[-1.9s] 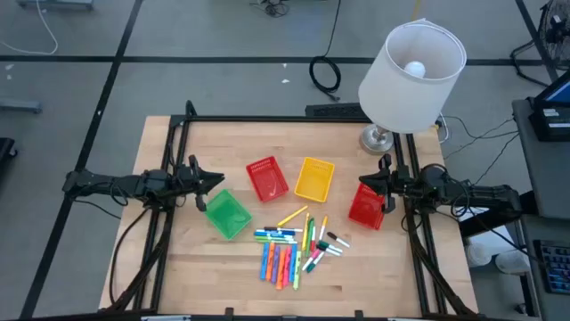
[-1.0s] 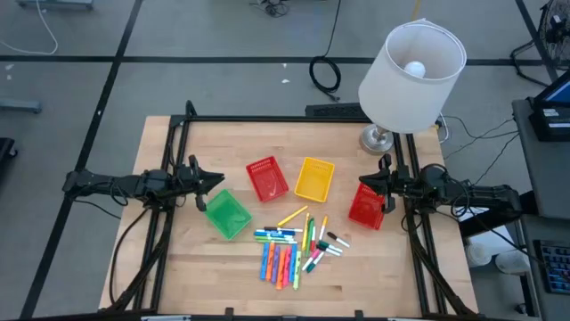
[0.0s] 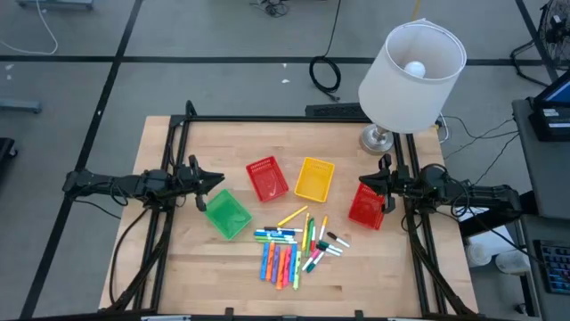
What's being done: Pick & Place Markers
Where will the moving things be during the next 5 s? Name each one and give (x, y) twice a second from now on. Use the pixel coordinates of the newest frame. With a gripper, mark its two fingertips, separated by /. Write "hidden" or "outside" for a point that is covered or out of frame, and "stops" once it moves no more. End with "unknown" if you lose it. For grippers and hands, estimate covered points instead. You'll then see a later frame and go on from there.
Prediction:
robot's left gripper: (224, 175)/(224, 177) (224, 175)/(224, 177) (224, 175)/(224, 177) (224, 175)/(224, 177) (221, 171)/(221, 174) (231, 183)/(231, 185) (246, 215)/(248, 217) (266, 255)/(268, 256) (273, 258)/(276, 259) (265, 251)/(276, 256) (256, 252)/(267, 256)

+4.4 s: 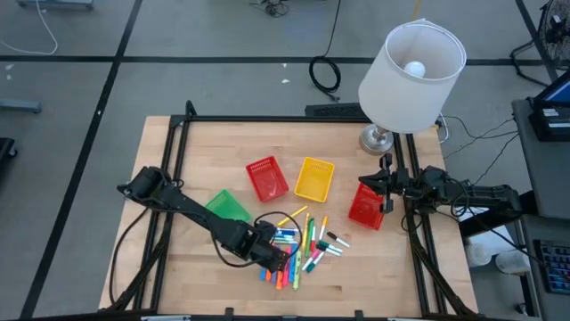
thick blue marker: (265, 261) (264, 261) (264, 261) (263, 261) (258, 263) (251, 258) (239, 244) hidden hidden hidden hidden
robot's left gripper: (267, 251)/(276, 256) (257, 252)/(268, 256) (257, 251)/(267, 255) (254, 255)/(264, 259) (252, 259)/(260, 262) (257, 264)/(260, 266) (241, 225)/(243, 228) (239, 193)/(240, 196) (230, 180)/(229, 184) (225, 204)/(223, 207) (224, 210)/(222, 214)

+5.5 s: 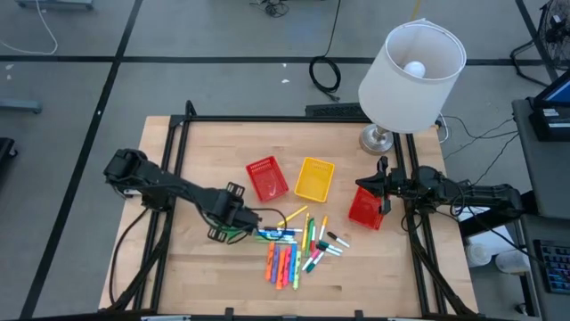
white marker with light blue cap: (274, 234) (274, 234) (274, 234) (274, 234) (274, 234) (274, 234) (274, 234) (274, 234) (274, 234) (274, 234) (268, 254)
white marker with green cap: (277, 242) (277, 242) (277, 242) (277, 242) (277, 242) (277, 242) (277, 242) (277, 242) (277, 242) (277, 242) (276, 254)
thick orange marker: (270, 261) (270, 261) (270, 261) (270, 261) (270, 261) (270, 261) (270, 261) (270, 261) (270, 261) (270, 261) (267, 283)
thick purple marker: (275, 264) (275, 264) (275, 264) (275, 264) (275, 264) (275, 264) (275, 264) (275, 264) (275, 264) (275, 264) (274, 279)
robot's left gripper: (230, 207)/(227, 213) (232, 188)/(232, 189) (241, 199)/(241, 199) (240, 198)/(240, 198) (239, 192)/(239, 194) (238, 191)/(239, 192) (238, 186)/(238, 189) stops
robot's right gripper: (355, 184)/(355, 184) (355, 184)/(355, 184) (355, 184)/(355, 184) (356, 184)/(356, 184) (342, 186)/(342, 186) (304, 210)/(304, 210) (294, 231)/(293, 222) (297, 234)/(297, 226) (294, 236)/(293, 228) (295, 237)/(295, 229) (295, 232)/(295, 231)

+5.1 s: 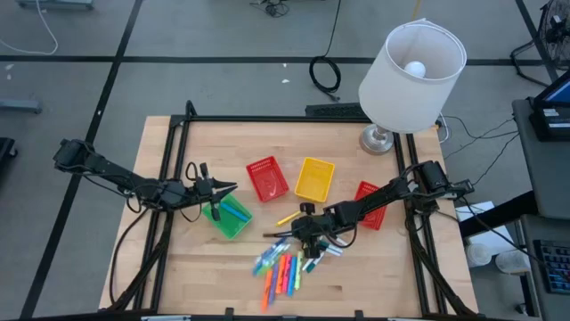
white marker with black cap: (282, 235) (280, 226) (283, 218) (311, 208) (334, 197) (335, 193) (323, 193) (304, 188) (285, 181) (266, 174) (264, 175)
white marker with light blue cap: (266, 260) (264, 272) (263, 278) stops
thick orange marker: (266, 291) (264, 301) (262, 308) stops
thick purple marker: (273, 284) (273, 291) (273, 296) stops
robot's left gripper: (237, 184)/(238, 186) (237, 183)/(238, 186) (237, 183)/(238, 186) (237, 183)/(238, 186) (237, 183)/(238, 186) (237, 183)/(238, 186) (237, 183)/(238, 186) (235, 177)/(235, 180) (233, 174)/(234, 177) (229, 167)/(231, 169) (229, 166)/(230, 169)
robot's right gripper: (295, 232)/(295, 231) (293, 223)/(293, 223) (288, 218)/(288, 217) (324, 208)/(324, 207) (338, 197)/(338, 197) (337, 193)/(337, 192) (331, 195)/(331, 194) (300, 196)/(300, 196) (273, 182)/(274, 182) stops

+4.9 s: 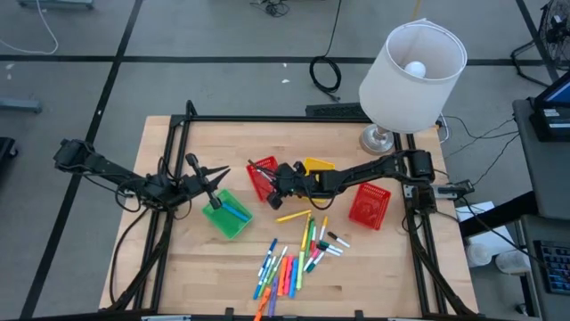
robot's left gripper: (229, 166)/(230, 169) (229, 166)/(230, 169) (229, 171)/(231, 174) (229, 176)/(230, 179) (228, 171)/(229, 174) (233, 172)/(234, 174) (245, 193)/(245, 194) (271, 284)/(270, 285) outside outside outside
robot's right gripper: (270, 180)/(270, 180) (269, 184)/(271, 181) (265, 182)/(267, 179) (311, 199)/(311, 199) (340, 197)/(340, 196) (342, 199)/(342, 199) (345, 193)/(345, 193) stops

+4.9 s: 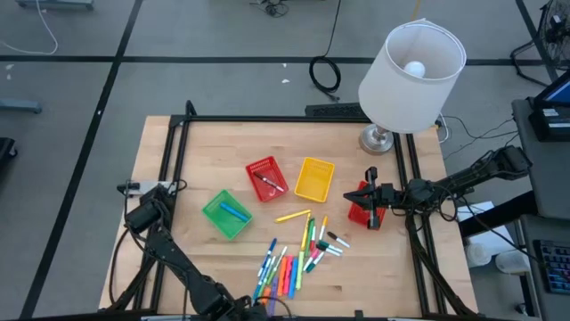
white marker with green cap: (277, 265) (277, 265) (277, 265) (277, 265) (278, 261) (282, 253) stops
thick orange marker: (262, 308) (262, 308) (262, 308) (262, 306) (263, 299) (264, 289) stops
robot's left gripper: outside outside outside outside outside (263, 307)/(263, 308) (264, 301)/(264, 302) (265, 295)/(264, 296) (235, 213)/(235, 214) (229, 202)/(229, 202) (209, 177)/(209, 177)

